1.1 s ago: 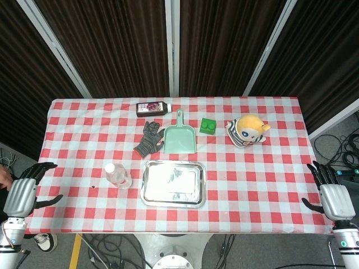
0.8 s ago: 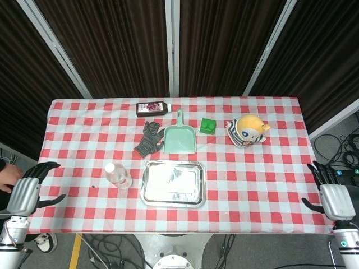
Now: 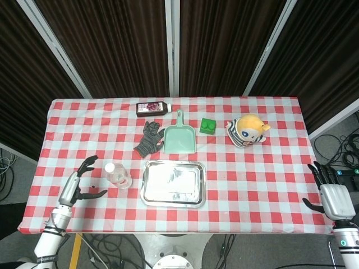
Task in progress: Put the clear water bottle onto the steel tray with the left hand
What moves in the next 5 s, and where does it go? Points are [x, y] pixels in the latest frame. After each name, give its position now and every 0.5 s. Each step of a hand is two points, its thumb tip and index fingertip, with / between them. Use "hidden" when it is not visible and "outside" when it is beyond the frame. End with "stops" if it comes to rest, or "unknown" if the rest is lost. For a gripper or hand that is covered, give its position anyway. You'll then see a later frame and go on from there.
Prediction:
clear water bottle: [119, 176] [119, 176] [120, 175] [122, 173] [121, 155] [125, 141] [130, 158] [108, 151] [118, 155] [152, 168] [160, 175]
left robot hand: [107, 191]/[98, 157] [122, 188]/[115, 154] [127, 179]/[123, 160] [130, 174]/[125, 159] [130, 160]/[126, 142] [134, 146]/[130, 128] [139, 162]/[135, 145] [118, 155]/[114, 138] [127, 159]/[123, 141] [161, 172]/[158, 155] [169, 179]/[167, 162]
right robot hand: [303, 198]/[308, 164] [304, 197]/[310, 163] [305, 197]/[311, 163] [306, 197]/[312, 163] [307, 195]/[315, 160] [306, 196]/[314, 161] [306, 196]/[314, 161] [306, 197]/[312, 163] [306, 197]/[312, 163] [307, 196]/[314, 162] [308, 195]/[316, 161]

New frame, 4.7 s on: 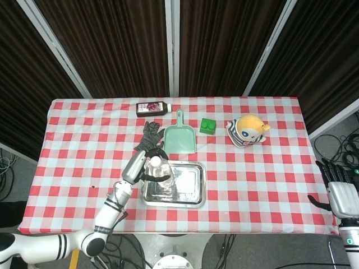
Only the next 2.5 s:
clear water bottle: [162, 172] [159, 176] [157, 179] stops
left robot hand: [171, 176]/[168, 159] [168, 181]/[166, 164] [165, 185]/[164, 166] [164, 185]/[165, 158] [144, 164]/[142, 130] [124, 143]/[117, 108]

